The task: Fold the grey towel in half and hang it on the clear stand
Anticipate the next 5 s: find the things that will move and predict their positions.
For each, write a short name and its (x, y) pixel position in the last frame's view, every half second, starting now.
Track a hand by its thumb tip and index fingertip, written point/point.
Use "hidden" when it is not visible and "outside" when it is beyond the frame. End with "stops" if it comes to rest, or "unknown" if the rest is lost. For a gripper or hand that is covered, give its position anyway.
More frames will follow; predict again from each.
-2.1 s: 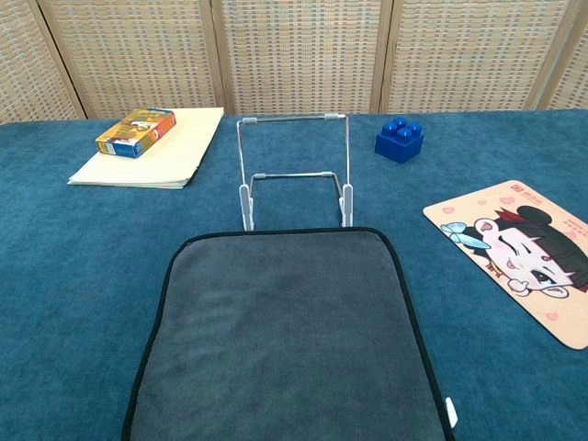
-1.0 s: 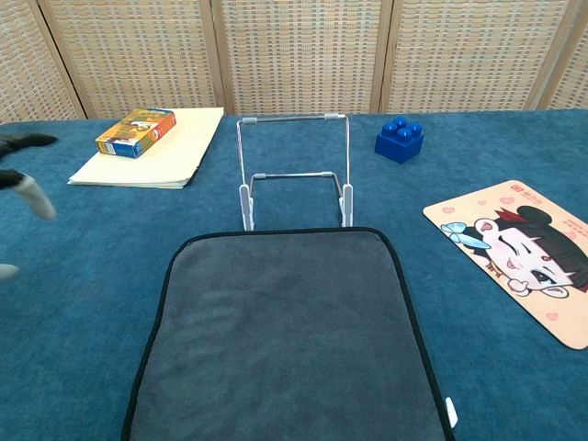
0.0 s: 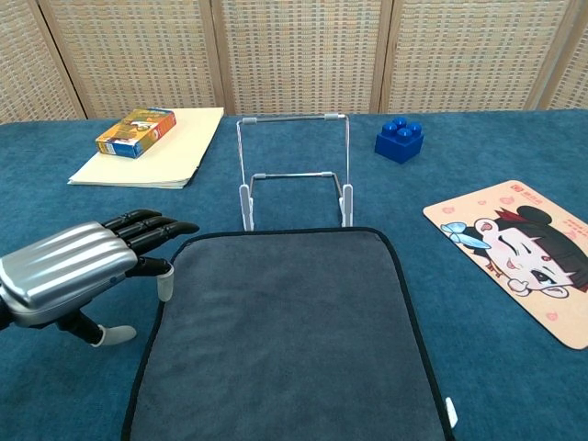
grey and blue towel: (286, 342) (286, 342) (286, 342) (286, 342) (286, 342) (288, 342) (287, 342) (267, 341) (221, 339) (152, 331) (99, 325)
five-fingered robot hand: (134, 332)/(164, 300) (144, 328)/(173, 300) (149, 327)/(178, 302) (156, 323)/(182, 300) (163, 313)/(184, 296) (172, 300)/(185, 294) (172, 295)/(181, 293) (148, 293)/(157, 291) (101, 288)/(112, 284) (40, 283)/(52, 279) (6, 275)/(12, 271)

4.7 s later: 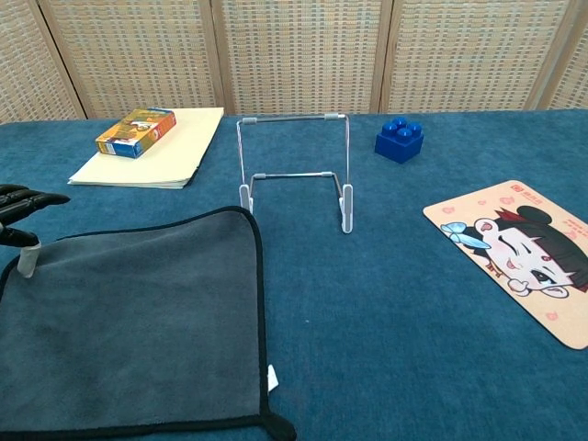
grey and blue towel: (120, 327) (84, 323) (98, 323) (116, 322) (124, 322) (128, 322) stops
five-fingered robot hand: (13, 280)/(25, 277) (2, 272)/(4, 267) (38, 257)/(46, 253) (112, 254)/(120, 251) (148, 260)/(155, 258) (167, 264)/(189, 248) (168, 260)/(216, 205) (149, 252)/(203, 168) (89, 267)/(137, 200) (33, 309)/(66, 278) (44, 331)/(73, 300)

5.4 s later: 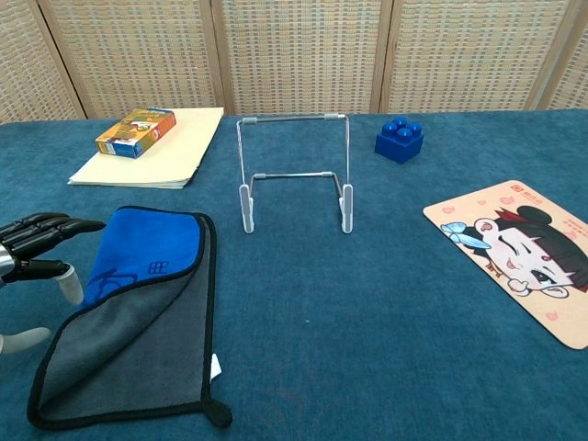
five-fingered robot hand: (49, 332)/(77, 302) (55, 333)/(84, 306) (65, 322)/(90, 308) (82, 323)/(106, 310) (92, 323)/(99, 317) (113, 321)/(112, 320) (146, 340)/(145, 339) (169, 365)/(169, 365) (175, 372)/(178, 371) (150, 312)/(181, 251) (96, 224)/(122, 175)

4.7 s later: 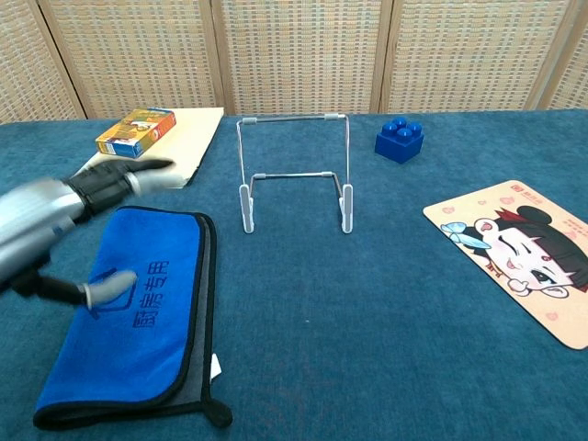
five-fingered robot hand: (135, 276)/(182, 180) (87, 205)/(104, 173) (107, 202)/(114, 178) (120, 215)/(126, 194) (121, 213)/(127, 195) (127, 214)/(132, 197) (134, 225)/(138, 210) (135, 229)/(139, 215) (135, 229)/(137, 217) (131, 232)/(129, 222) (130, 220)/(127, 210)

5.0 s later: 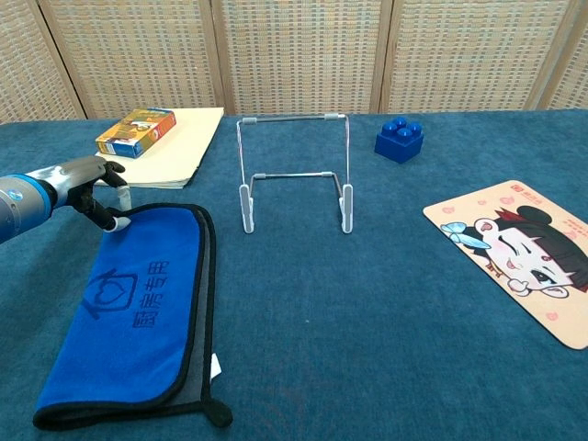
grey and blue towel: (135, 319) (134, 298) (131, 249) (140, 160) (169, 66) (224, 22) (280, 25) (305, 34) (315, 56) (308, 68) (295, 82)
five-fingered robot hand: (130, 220)/(127, 210) (119, 191)/(115, 181) (105, 144)/(101, 134) (103, 66)/(98, 56) (133, 21)/(130, 18) (194, 0)/(192, 0) (260, 0)/(259, 0) (293, 0)/(294, 0) (295, 0)/(296, 0) (275, 0)/(277, 0) (241, 4)/(243, 0)

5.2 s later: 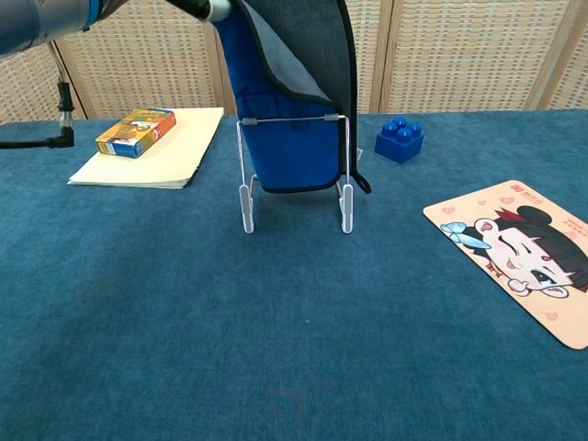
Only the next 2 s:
grey and blue towel: (294, 92) (294, 127) (294, 147) (294, 152) (295, 154)
five-fingered robot hand: (230, 8)/(231, 0) (235, 79)/(234, 64) (230, 134)/(231, 120) (229, 164)/(254, 68) (196, 177)/(233, 65)

